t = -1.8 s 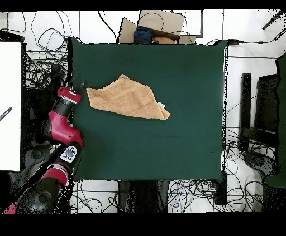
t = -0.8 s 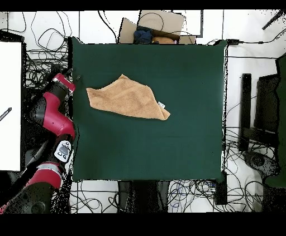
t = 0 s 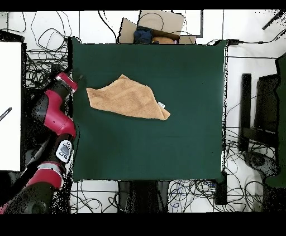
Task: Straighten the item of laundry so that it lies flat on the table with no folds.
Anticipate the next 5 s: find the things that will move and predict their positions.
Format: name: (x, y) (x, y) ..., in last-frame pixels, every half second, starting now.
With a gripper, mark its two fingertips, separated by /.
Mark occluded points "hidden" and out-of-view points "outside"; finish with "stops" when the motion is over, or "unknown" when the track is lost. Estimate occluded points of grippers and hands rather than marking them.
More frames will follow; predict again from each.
gripper: (75, 67)/(81, 74) (84, 64)/(90, 70) (92, 62)/(98, 68) (94, 64)/(100, 70) (105, 66)/(111, 72) (109, 66)/(114, 73) (104, 68)/(109, 75) (99, 75)/(104, 82) (99, 84)/(103, 91) (101, 87)/(105, 94) (104, 86)/(108, 92)

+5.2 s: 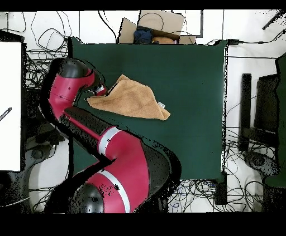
gripper: (104, 85)/(108, 92) (103, 86)/(108, 93) (102, 86)/(107, 93) (100, 86)/(105, 93) (99, 86)/(104, 92) (101, 85)/(105, 91) (101, 86)/(106, 92) (102, 90)/(107, 96) (103, 91)/(108, 97) (106, 93)/(108, 96) (107, 93)/(107, 93)

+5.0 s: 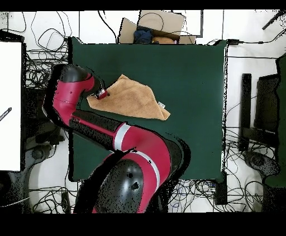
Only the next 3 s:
gripper: (107, 93)/(107, 93) (107, 91)/(107, 91) (104, 86)/(104, 86) (105, 94)/(105, 94) (108, 100)/(108, 100) stops

